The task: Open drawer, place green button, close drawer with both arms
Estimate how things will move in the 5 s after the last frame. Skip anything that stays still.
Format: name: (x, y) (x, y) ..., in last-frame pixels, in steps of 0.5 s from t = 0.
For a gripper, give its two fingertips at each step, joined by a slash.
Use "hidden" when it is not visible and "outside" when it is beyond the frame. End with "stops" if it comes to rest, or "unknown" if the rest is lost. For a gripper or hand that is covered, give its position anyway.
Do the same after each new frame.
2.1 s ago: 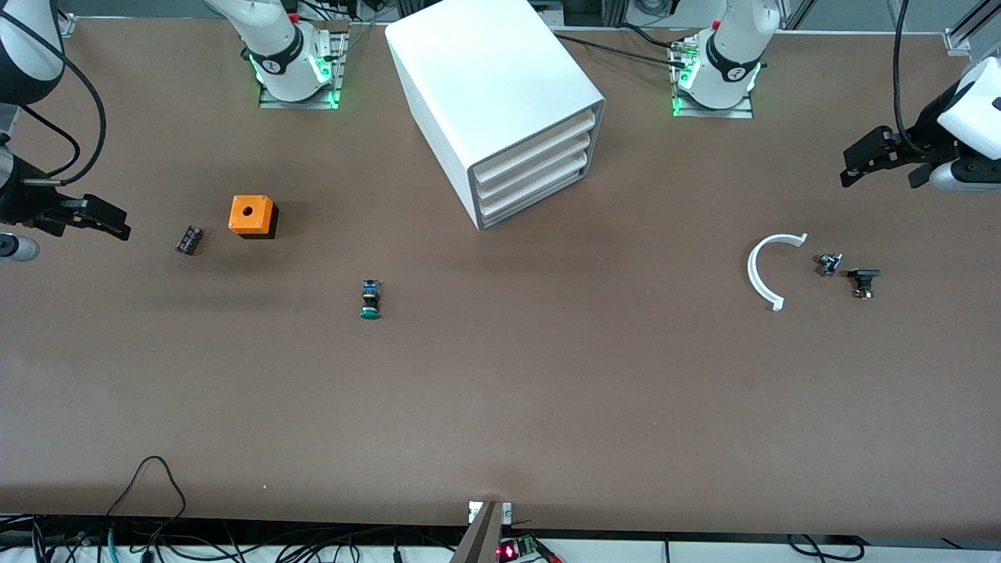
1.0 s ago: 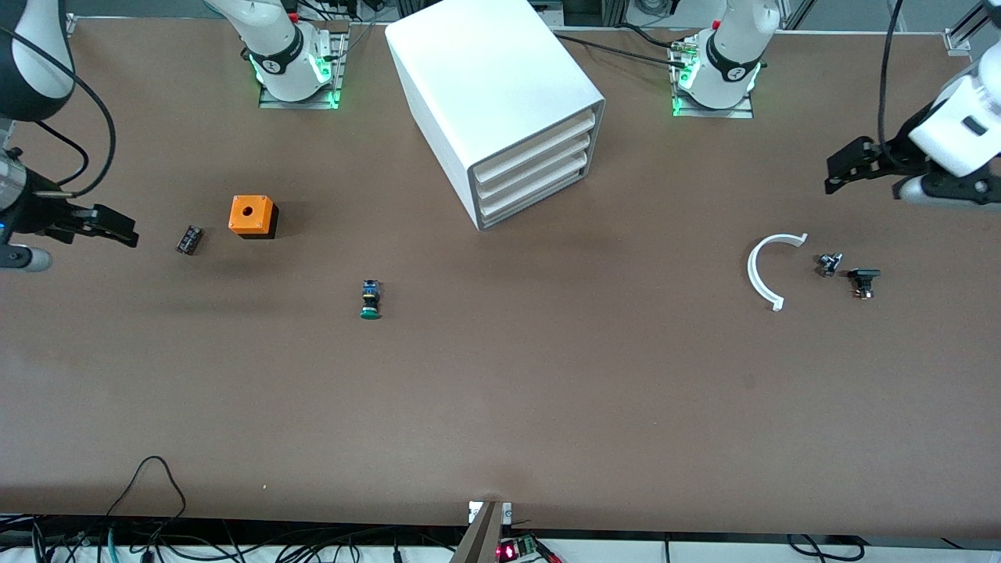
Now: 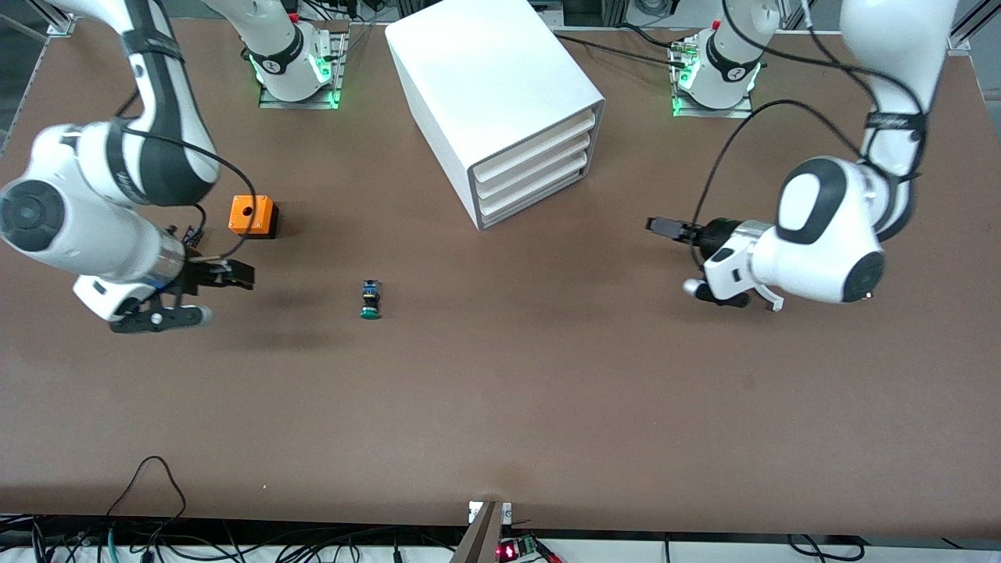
green push button: (371, 299) (371, 299) (371, 299) (371, 299) hidden hidden hidden hidden (389, 317) (466, 277) (530, 240)
white drawer: (511, 142) (511, 142) (511, 142) (511, 142) (526, 167) (543, 196) (552, 213) stops
robot's left gripper: (646, 223)/(680, 232) (574, 198)/(595, 210) (544, 172)/(563, 184) (541, 165)/(550, 170) (561, 202)/(565, 205) (574, 230)/(581, 234) (597, 260)/(620, 270) (689, 281)/(718, 295) (813, 228)/(861, 255) (842, 178)/(907, 195) (846, 178)/(911, 189)
robot's right gripper: (199, 290)/(249, 285) (288, 291)/(335, 290) (322, 290)/(365, 287) (335, 285)/(376, 281) (342, 292)/(382, 288) (349, 293)/(385, 289) (364, 294)/(379, 292) (366, 308)/(381, 305) (372, 316)/(389, 308) (448, 286)/(459, 271) (523, 252)/(522, 236)

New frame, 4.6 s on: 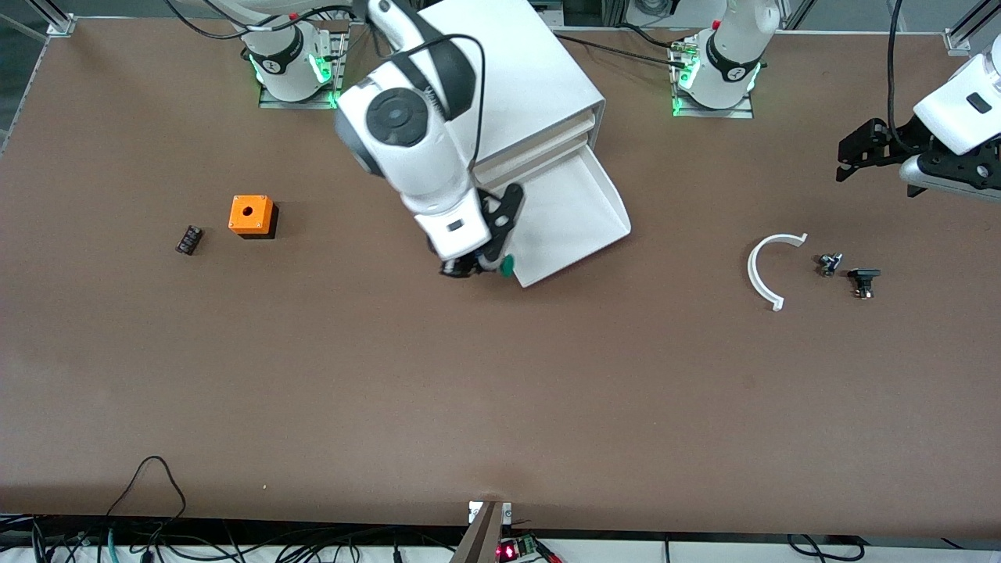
green push button: (491, 263) (546, 231) (554, 223) (557, 219) (558, 216) (558, 216) (558, 216) (558, 216) (555, 210) (542, 190) (533, 175)
white drawer: (552, 213) (552, 213) (552, 213) (552, 213) (552, 213) (552, 213) (552, 213) (552, 213) (548, 206) (535, 184) (523, 163)
robot's left gripper: (840, 177)/(905, 191) (847, 178)/(912, 189) (849, 179)/(915, 187) (851, 179)/(916, 186) (852, 179)/(917, 186) (830, 202)/(893, 211) (735, 257)/(789, 259) (643, 298)/(688, 292) (590, 295)/(628, 286) (556, 258)/(593, 249) (530, 222)/(566, 215)
robot's right gripper: (474, 272)/(481, 256) (534, 248)/(531, 233) (547, 237)/(542, 224) (549, 232)/(543, 219) (552, 232)/(544, 210) (564, 241)/(558, 201) (490, 281)/(509, 236) (358, 291)/(407, 260) (271, 284)/(329, 283) (155, 277)/(212, 291) (113, 254)/(169, 273)

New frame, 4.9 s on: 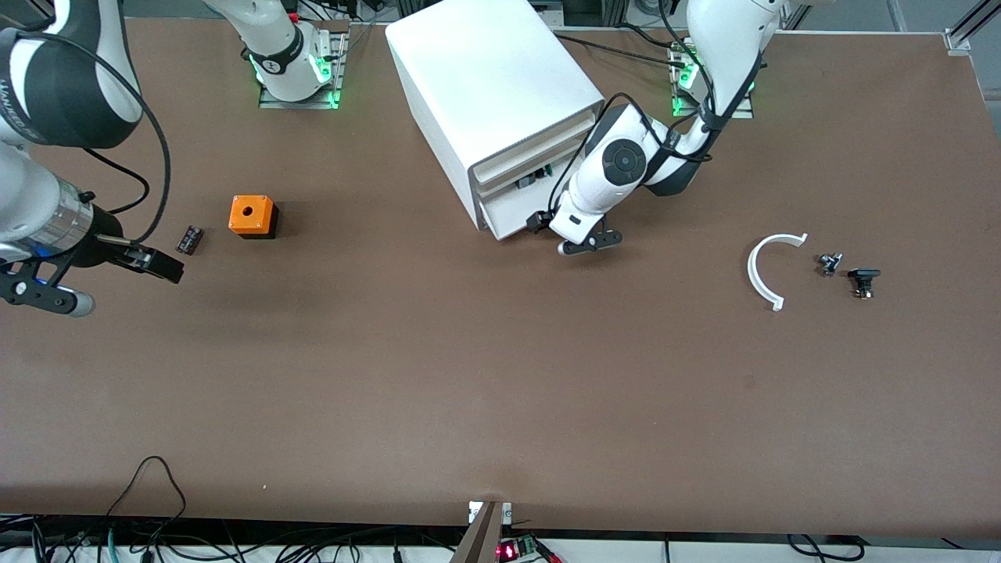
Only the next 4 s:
white drawer: (526, 167) (517, 151) (511, 142) stops
robot's left gripper: (534, 229)/(570, 221) (523, 211)/(560, 205) (528, 214)/(565, 208) (618, 291)/(653, 275) (733, 262)/(777, 255) (820, 186)/(883, 178) (830, 177)/(894, 169) stops
robot's right gripper: (119, 258)/(175, 276) (90, 251)/(146, 268) (61, 238)/(122, 250) (68, 232)/(128, 241) (72, 220)/(132, 226) stops

